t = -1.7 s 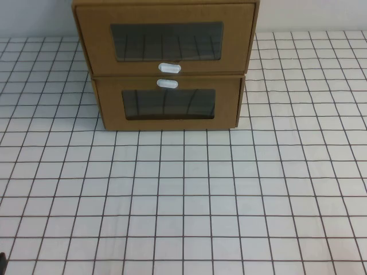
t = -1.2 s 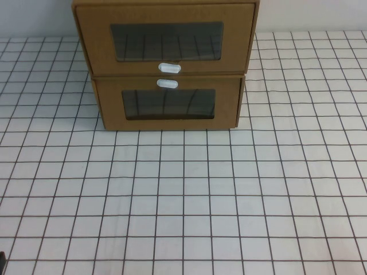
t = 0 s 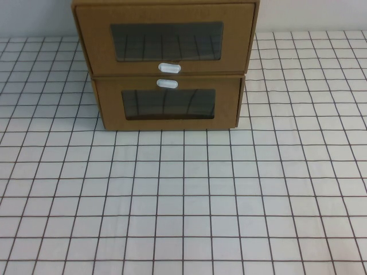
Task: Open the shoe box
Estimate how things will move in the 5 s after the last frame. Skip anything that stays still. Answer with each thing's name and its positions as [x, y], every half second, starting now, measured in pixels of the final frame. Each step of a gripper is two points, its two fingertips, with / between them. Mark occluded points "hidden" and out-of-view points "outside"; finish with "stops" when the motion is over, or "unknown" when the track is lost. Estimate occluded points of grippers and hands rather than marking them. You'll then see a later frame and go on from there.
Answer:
right gripper: outside outside outside outside outside outside outside [280, 134]/[283, 143] [195, 115]/[193, 124] [172, 99]/[169, 113] [169, 84]/[166, 104]

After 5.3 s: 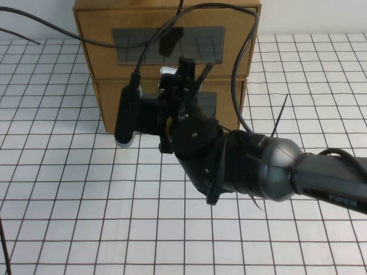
right gripper: [166, 76]/[163, 95] [173, 74]/[170, 92] [170, 72]/[168, 88] [172, 72]/[170, 87] [171, 71]/[170, 86] [169, 70]/[167, 84] [166, 72]/[166, 82] [166, 72]/[165, 82] [165, 73]/[164, 82] [161, 84]/[160, 91] [164, 77]/[163, 87]

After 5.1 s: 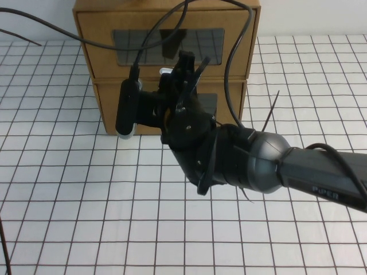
brown cardboard shoe box drawer with window: [167, 45] [169, 48] [169, 46] [169, 46] [167, 56] [165, 65] [165, 76] [164, 82] stops
right gripper: [165, 74]/[163, 85] [174, 68]/[172, 82] [173, 67]/[171, 79] [173, 70]/[171, 77] [172, 93]/[171, 99] [171, 115]/[171, 122] [171, 138]/[170, 145] [174, 149]/[172, 160] [196, 132]/[192, 148] [222, 104]/[217, 121] outside

